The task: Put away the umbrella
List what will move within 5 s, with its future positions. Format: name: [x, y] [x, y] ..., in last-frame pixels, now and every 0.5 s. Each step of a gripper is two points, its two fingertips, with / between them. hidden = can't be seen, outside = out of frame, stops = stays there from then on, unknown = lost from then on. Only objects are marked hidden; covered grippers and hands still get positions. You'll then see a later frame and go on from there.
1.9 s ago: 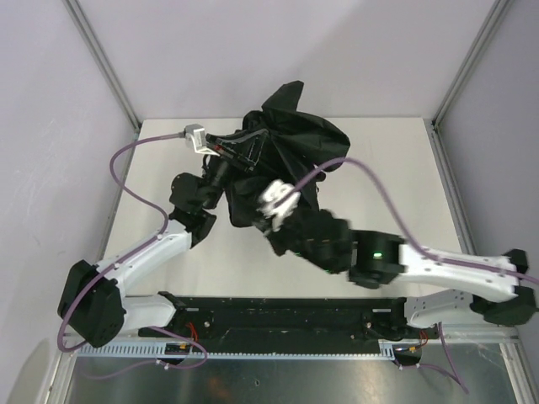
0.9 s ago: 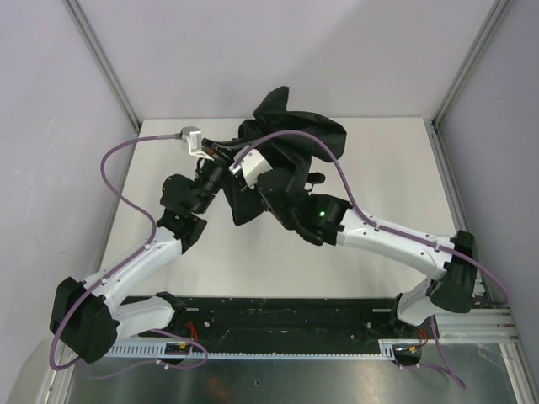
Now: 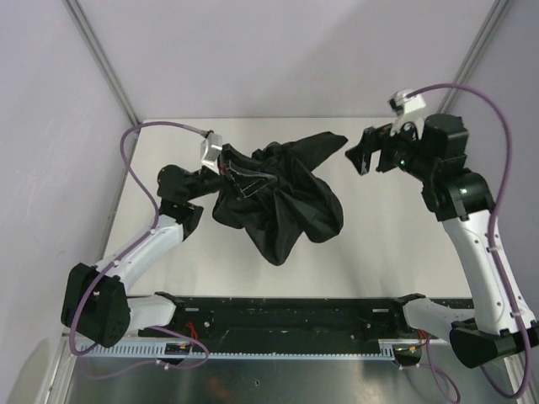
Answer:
black folding umbrella: [281, 194] [280, 206] [273, 212] [279, 210] [282, 204] [281, 202] [284, 192] [285, 192] [286, 195] [286, 200] [288, 207]
robot's left gripper: [274, 167]/[276, 175] [279, 172]/[277, 179] [281, 180]/[278, 187] [281, 177]/[279, 184] [281, 171]/[280, 177] [276, 179]/[275, 186] [274, 164]/[274, 172] [271, 160]/[270, 166] [273, 162]/[271, 169] [280, 170]/[279, 177] [281, 172]/[279, 179]
robot's right gripper: [346, 152]/[373, 142] [315, 210]/[329, 179] [293, 211]/[306, 183] [300, 208]/[317, 183] [272, 207]/[300, 184] [277, 203]/[303, 182] [324, 220]/[345, 200] [321, 217]/[338, 206] [299, 211]/[306, 198] [287, 216]/[288, 205] [288, 216]/[287, 213]

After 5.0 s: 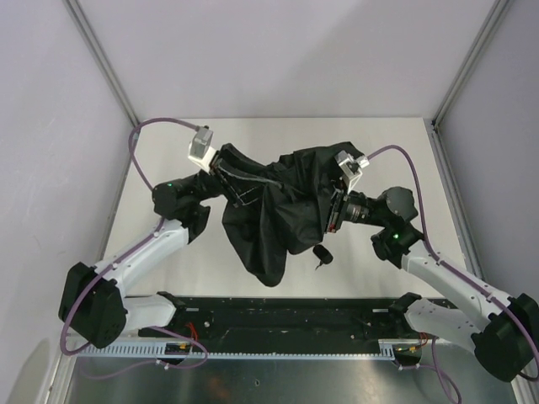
black folding umbrella: [288, 207] [296, 207] [298, 207] [299, 209] [294, 208] [284, 197] [269, 192] [268, 200] [267, 208] [262, 218] [258, 222]
robot's left gripper: [281, 173]/[279, 181] [263, 151]/[257, 184] [274, 161]/[272, 187] [295, 163]/[293, 184] [300, 168]/[298, 183] [295, 167]/[295, 173] [272, 158]/[272, 165] [273, 168]/[271, 175] [280, 173]/[278, 180] [291, 183]/[288, 190] [298, 187]/[294, 195]
robot's right gripper: [289, 217]/[288, 213] [295, 216]/[295, 213] [299, 216]/[298, 212] [297, 221]/[297, 216] [298, 221]/[300, 216] [296, 229]/[305, 208] [329, 210]/[346, 198] [318, 178]/[318, 178] [295, 209]/[303, 182] [277, 216]/[285, 188] [266, 221]/[272, 195]

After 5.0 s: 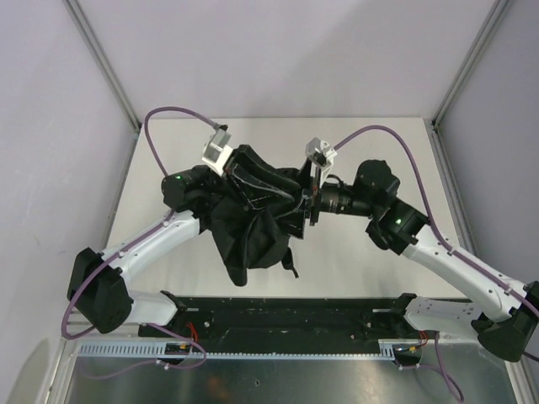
black folding umbrella: [258, 222] [257, 219] [261, 219] [296, 214] [334, 202] [335, 208] [334, 215] [334, 190] [330, 178] [297, 204] [291, 220]
robot's left gripper: [299, 188]/[295, 196] [306, 186]/[302, 194] [315, 182]/[311, 191] [290, 139]/[288, 159] [313, 191]/[327, 211] [306, 216]/[306, 216] [279, 212]/[281, 216] [230, 189]/[253, 205] [217, 201]/[242, 205] [213, 226]/[234, 219] [216, 236]/[233, 224]
robot's right gripper: [263, 222]/[270, 196] [255, 214]/[260, 196] [265, 212]/[268, 200] [308, 205]/[314, 199] [328, 192]/[337, 188] [330, 214]/[336, 208] [330, 207]/[332, 203] [359, 155]/[369, 154] [355, 135]/[364, 130] [275, 218]/[278, 210] [272, 233]/[276, 226]

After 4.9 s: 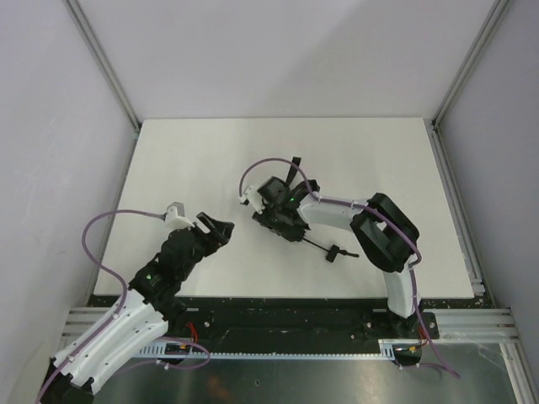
black folding umbrella: [291, 220] [289, 226] [288, 227] [289, 227] [290, 229] [292, 232] [293, 232] [293, 231] [295, 232] stops
robot's left gripper: [215, 234]/[231, 224] [237, 236]/[250, 217] [249, 235]/[259, 216] [256, 230]/[266, 214] [256, 232]/[265, 219] [255, 233]/[265, 219] [255, 233]/[261, 220] [259, 226]/[265, 211] [269, 229]/[275, 214] [272, 224]/[274, 220] [269, 227]/[271, 224]
robot's right gripper: [272, 233]/[276, 225] [264, 241]/[268, 235] [263, 243]/[266, 238] [265, 241]/[268, 237] [266, 243]/[269, 239] [268, 245]/[271, 240] [269, 244]/[273, 239] [270, 244]/[273, 239] [272, 244]/[275, 239] [272, 245]/[275, 240] [266, 248]/[279, 232]

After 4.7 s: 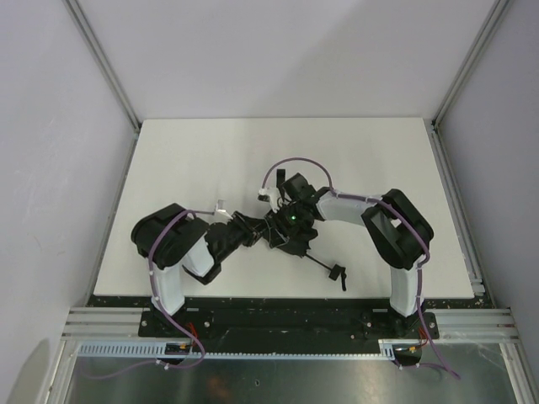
black folding umbrella: [296, 235] [296, 236] [296, 238] [294, 238] [307, 226] [329, 202] [335, 196] [326, 222] [321, 236] [323, 242] [325, 246]
robot's left gripper: [270, 225]/[272, 221] [269, 229]/[271, 225] [269, 231]/[271, 227] [267, 232]/[270, 228] [255, 205]/[267, 200] [265, 197]/[276, 209] [260, 192]/[271, 211] [260, 189]/[264, 210] [277, 222]/[273, 246] [285, 240]/[286, 264] [265, 225]/[265, 225]
robot's right gripper: [271, 246]/[276, 240] [271, 230]/[286, 215] [282, 248]/[297, 227] [273, 248]/[281, 237] [290, 229]/[296, 225] [327, 188]/[329, 185] [338, 174]/[336, 173] [325, 219]/[318, 213] [317, 228]/[310, 222] [320, 231]/[312, 226] [326, 239]/[317, 232]

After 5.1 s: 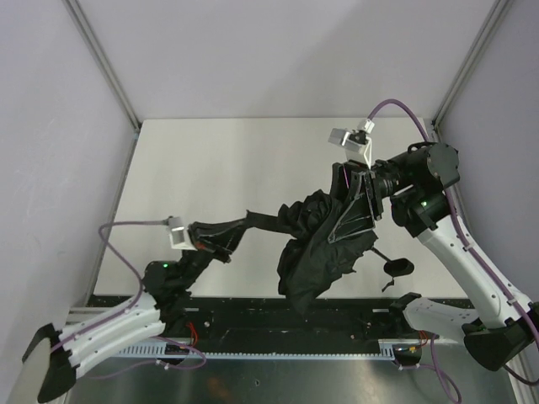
black folding umbrella: [326, 247] [328, 227] [331, 213] [364, 177] [377, 151] [326, 215] [320, 225] [309, 233] [309, 235] stops
robot's left gripper: [249, 218]/[249, 218] [236, 216]/[236, 216] [254, 234]/[254, 234] [263, 231]/[263, 231] [259, 227]/[259, 227] [254, 226]/[254, 226] [256, 227]/[260, 226] [265, 236]/[279, 223] [270, 232]/[283, 215] [277, 238]/[288, 221] [283, 233]/[286, 228]
robot's right gripper: [325, 237]/[317, 230] [324, 216]/[318, 211] [329, 201]/[325, 196] [347, 156]/[355, 157] [364, 130]/[375, 127] [313, 218]/[319, 212] [296, 227]/[303, 224] [283, 239]/[287, 238] [283, 244]/[286, 243] stops

